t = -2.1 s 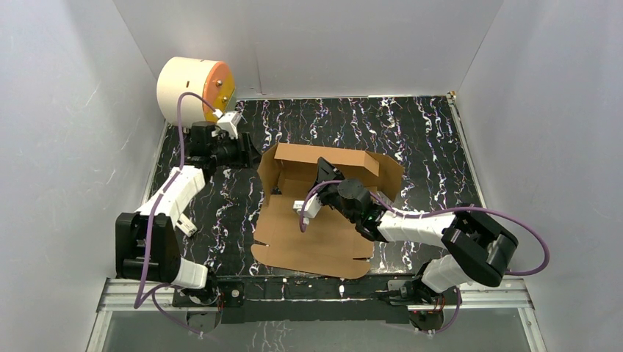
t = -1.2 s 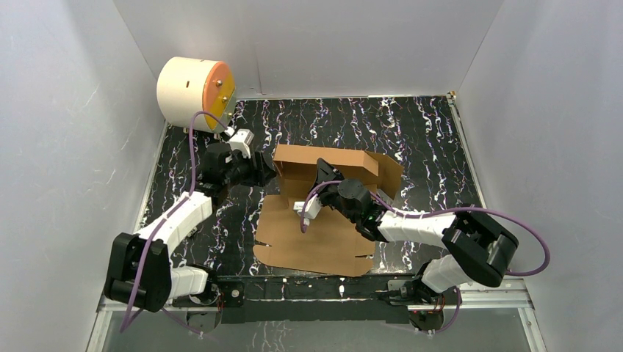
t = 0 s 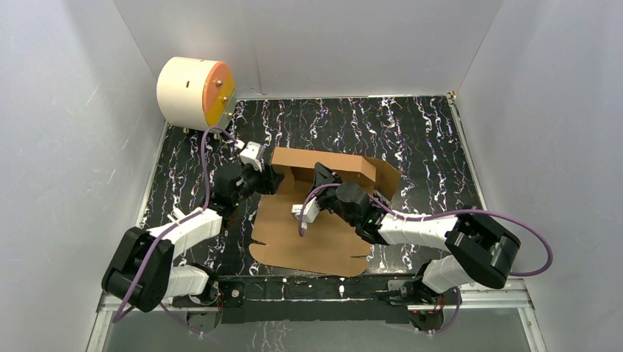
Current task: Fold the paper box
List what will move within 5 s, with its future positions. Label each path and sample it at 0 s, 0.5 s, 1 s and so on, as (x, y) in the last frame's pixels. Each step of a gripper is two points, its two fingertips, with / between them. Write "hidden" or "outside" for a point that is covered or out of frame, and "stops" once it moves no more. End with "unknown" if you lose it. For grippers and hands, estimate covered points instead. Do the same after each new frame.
brown cardboard box: (320, 208) (319, 208) (317, 208) (314, 208) (312, 207) (311, 205) (308, 204) (305, 203) stops
robot's left gripper: (271, 170)/(282, 174) (273, 169)/(282, 171) (273, 164)/(280, 165) (272, 160)/(278, 160) (270, 156)/(277, 155) (267, 156)/(276, 153) (249, 161)/(271, 155) (235, 161)/(260, 154) (232, 167)/(260, 160) (257, 181)/(283, 178) (291, 197)/(315, 195)
robot's right gripper: (315, 165)/(315, 165) (315, 165)/(315, 165) (313, 165)/(313, 165) (312, 165)/(312, 165) (311, 163)/(311, 163) (311, 162)/(311, 162) (307, 159)/(307, 159) (303, 164)/(302, 155) (308, 174)/(311, 154) (323, 173)/(343, 148) (360, 171)/(390, 159)

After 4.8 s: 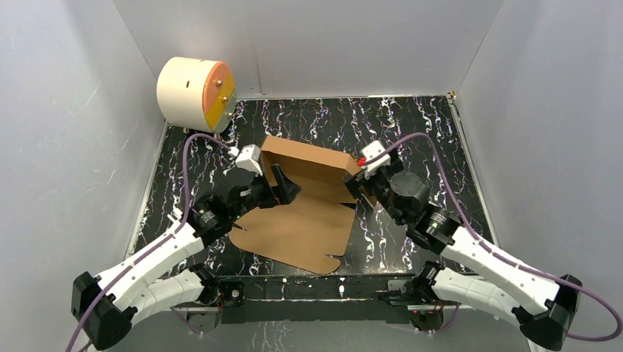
brown cardboard box: (302, 203) (303, 203) (303, 203) (297, 202) (293, 202) (288, 201) (286, 201) stops
robot's left gripper: (277, 190)/(300, 187) (306, 198)/(331, 198) (328, 188)/(353, 187) (330, 179)/(354, 176) (331, 170)/(339, 169) (330, 172)/(334, 173) (317, 176)/(326, 178) (307, 190)/(329, 199) (311, 201)/(335, 213) (311, 194)/(335, 205) (305, 192)/(329, 200)
robot's right gripper: (347, 170)/(375, 151) (368, 179)/(395, 174) (368, 188)/(384, 185) (365, 186)/(367, 185) (362, 186)/(362, 186) (358, 188)/(358, 188) (354, 190)/(354, 190) stops

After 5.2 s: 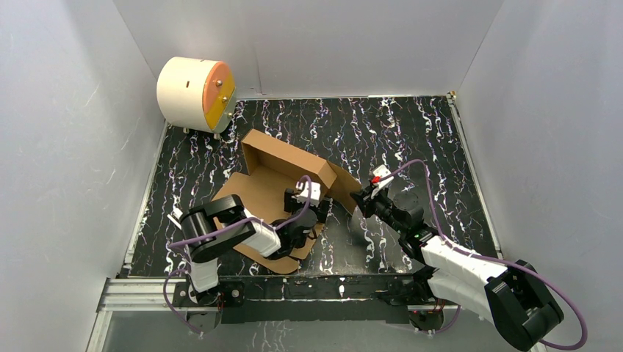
brown cardboard box: (282, 200) (280, 200) (279, 201) (278, 210) (277, 216) (276, 216) (275, 215) (275, 214) (274, 213) (273, 214) (280, 214)
robot's left gripper: (299, 192)/(322, 198) (294, 195)/(314, 197) (297, 196)/(315, 197) (301, 198)/(319, 199) (295, 195)/(315, 196) (281, 194)/(297, 187) (259, 181)/(267, 166) (256, 172)/(258, 160) (260, 165)/(260, 164) (263, 163)/(263, 163) (271, 164)/(271, 164)
robot's right gripper: (351, 191)/(351, 191) (348, 194)/(348, 194) (342, 193)/(342, 193) (337, 188)/(337, 188) (335, 181)/(335, 181) (331, 180)/(331, 180) (328, 180)/(328, 180) stops

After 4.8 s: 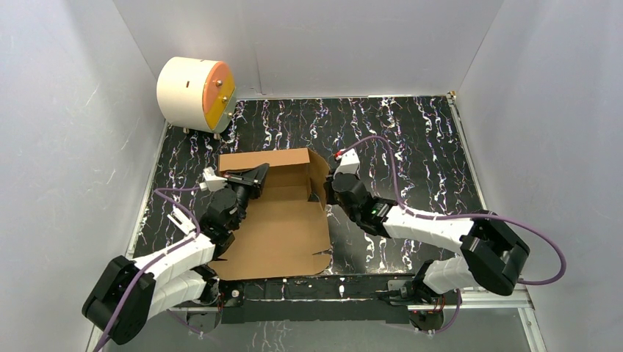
brown cardboard box: (274, 214) (293, 215) (293, 215) (294, 215) (294, 215) (294, 215) (294, 213) (295, 211) (297, 210) (299, 207) (305, 205)
robot's left gripper: (267, 164)/(267, 163) (281, 168)/(281, 168) (283, 169)/(283, 169) (282, 171)/(282, 171) (281, 172)/(281, 172) (280, 171)/(280, 171) (283, 168)/(283, 167) (287, 167)/(287, 166) (289, 165)/(289, 164) (294, 164)/(294, 164) (300, 176)/(302, 170)
robot's right gripper: (325, 183)/(325, 183) (326, 176)/(327, 176) (323, 177)/(326, 177) (315, 179)/(329, 174) (319, 177)/(339, 161) (336, 174)/(354, 155) (323, 179)/(333, 159) (316, 175)/(322, 157) (316, 171)/(321, 156) (317, 163)/(321, 154) (321, 155)/(325, 150)

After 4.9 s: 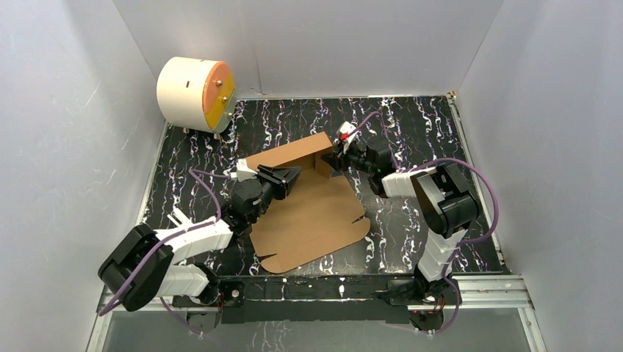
brown cardboard box: (305, 204) (305, 208) (306, 209) (306, 209) (306, 209) (306, 209) (310, 209) (313, 208) (317, 208) (321, 207) (324, 206)
robot's left gripper: (300, 171)/(300, 167) (300, 189)/(309, 181) (298, 190)/(311, 187) (273, 142)/(293, 140) (282, 144)/(300, 143) (297, 148)/(312, 146) (303, 154)/(316, 150) (305, 152)/(318, 148) (306, 153)/(318, 147) (301, 156)/(315, 150) (285, 154)/(302, 151)
robot's right gripper: (321, 156)/(325, 150) (319, 158)/(323, 152) (319, 159)/(323, 153) (319, 161)/(323, 155) (319, 163)/(323, 157) (314, 161)/(319, 156) (316, 158)/(319, 155) (320, 154)/(324, 153) (326, 151)/(330, 149) (322, 149)/(333, 146) (322, 151)/(344, 144)

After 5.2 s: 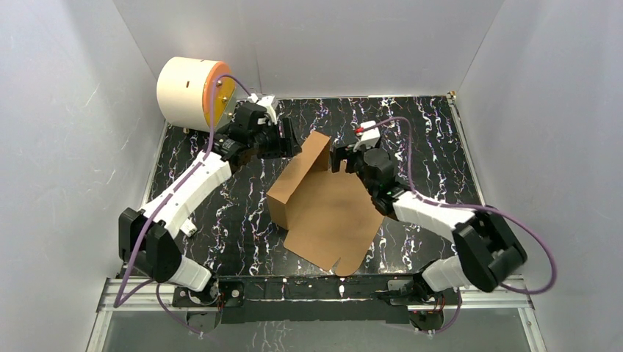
brown cardboard box: (326, 206) (326, 206) (326, 206) (317, 200) (306, 193) (296, 182) (291, 184) (287, 188) (285, 188) (285, 188) (291, 190)
robot's left gripper: (282, 151)/(301, 150) (292, 150)/(314, 158) (295, 151)/(312, 163) (293, 148)/(304, 155) (270, 149)/(277, 151) (237, 168)/(244, 167) (246, 199)/(254, 195) (232, 189)/(254, 177) (212, 168)/(240, 160) (200, 172)/(229, 163) (202, 171)/(231, 163)
robot's right gripper: (332, 150)/(358, 144) (355, 165)/(382, 162) (367, 179)/(395, 178) (368, 179)/(396, 178) (366, 175)/(394, 172) (359, 154)/(389, 148) (345, 151)/(373, 141) (325, 145)/(351, 132) (289, 155)/(313, 136) (289, 165)/(301, 153) (300, 157)/(300, 157)

